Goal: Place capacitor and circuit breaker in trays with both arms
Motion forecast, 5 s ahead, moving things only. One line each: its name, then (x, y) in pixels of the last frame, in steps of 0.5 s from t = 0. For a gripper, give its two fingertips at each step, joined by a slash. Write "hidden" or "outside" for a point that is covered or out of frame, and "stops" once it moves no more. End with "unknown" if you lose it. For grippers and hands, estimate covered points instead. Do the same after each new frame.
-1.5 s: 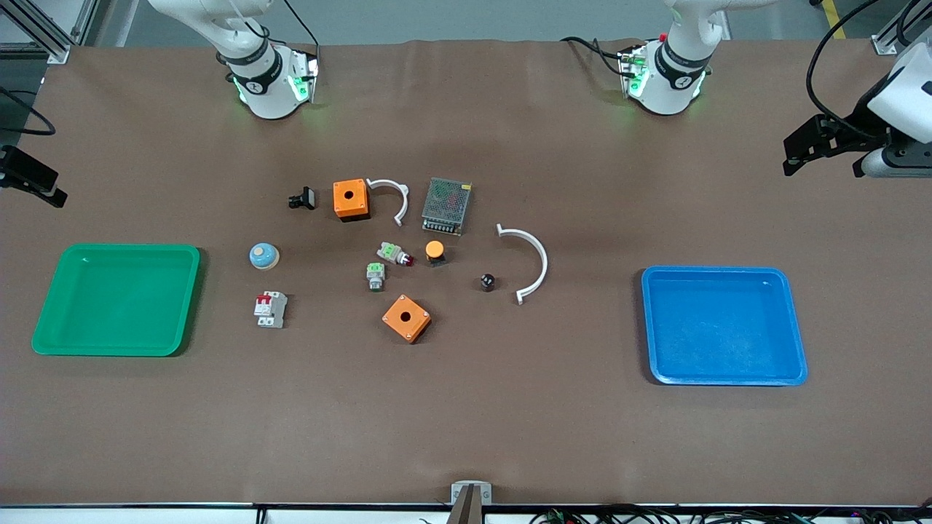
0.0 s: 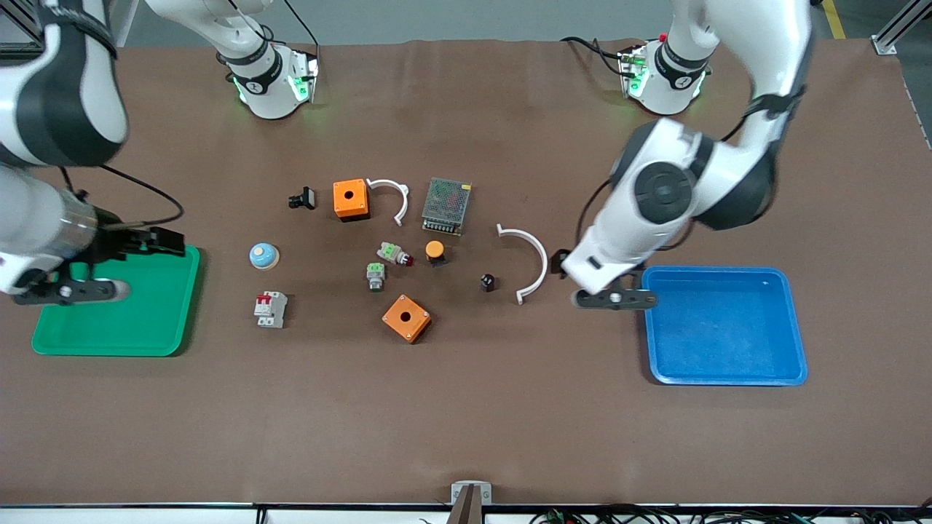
white and red circuit breaker: (269, 309) (269, 309) (269, 309) (269, 309) (269, 309) (245, 308) (170, 300) (104, 289) (110, 293) stops
small black capacitor: (488, 281) (488, 281) hidden hidden hidden hidden hidden hidden (731, 336) (737, 334) (742, 333)
robot's left gripper: (563, 275)/(610, 276) (506, 283)/(547, 276) (473, 285)/(509, 274) (474, 284)/(501, 275) (479, 283)/(499, 276) (485, 285)/(498, 281) (509, 309)/(523, 306) (606, 333)/(621, 331) (698, 339)/(714, 342) (733, 329)/(748, 334) (739, 327)/(754, 332)
robot's right gripper: (125, 254)/(179, 250) (193, 287)/(238, 283) (228, 295)/(267, 293) (247, 301)/(284, 300) (260, 303)/(280, 303) (252, 305)/(268, 305) (150, 295)/(167, 296) (89, 276)/(106, 277) (101, 285)/(118, 286) (102, 288)/(120, 288) (53, 280)/(96, 279)

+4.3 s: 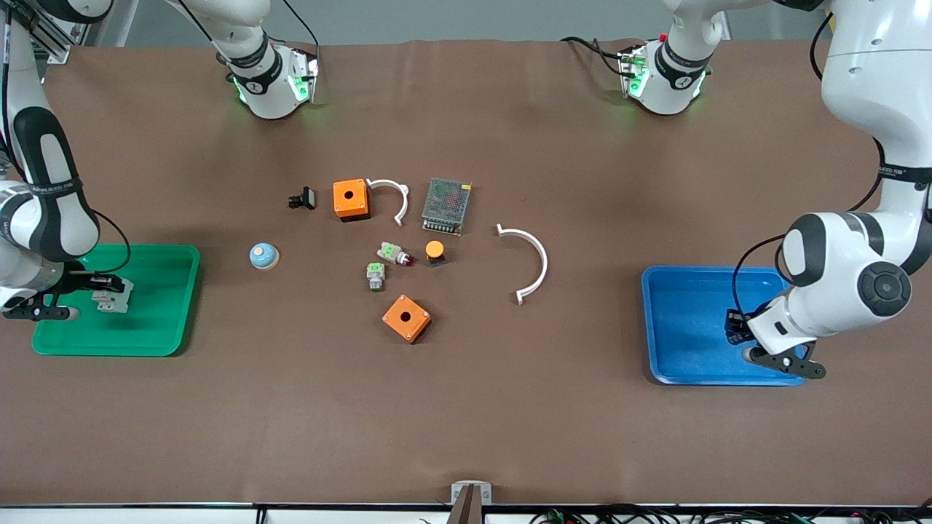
robot's left gripper: (730, 332)/(745, 337) (741, 327)/(756, 332) (741, 327)/(755, 333) (737, 329)/(766, 339) (750, 337)/(800, 346) (816, 279)/(879, 285) (808, 204)/(875, 209) (803, 179)/(865, 183) (806, 177)/(872, 179) (784, 179)/(850, 179) (775, 180)/(840, 181)
robot's right gripper: (104, 288)/(120, 288) (79, 288)/(112, 288) (46, 255)/(93, 256) (74, 232)/(124, 234) (67, 213)/(120, 216) (21, 209)/(80, 213) (11, 210)/(71, 214) stops

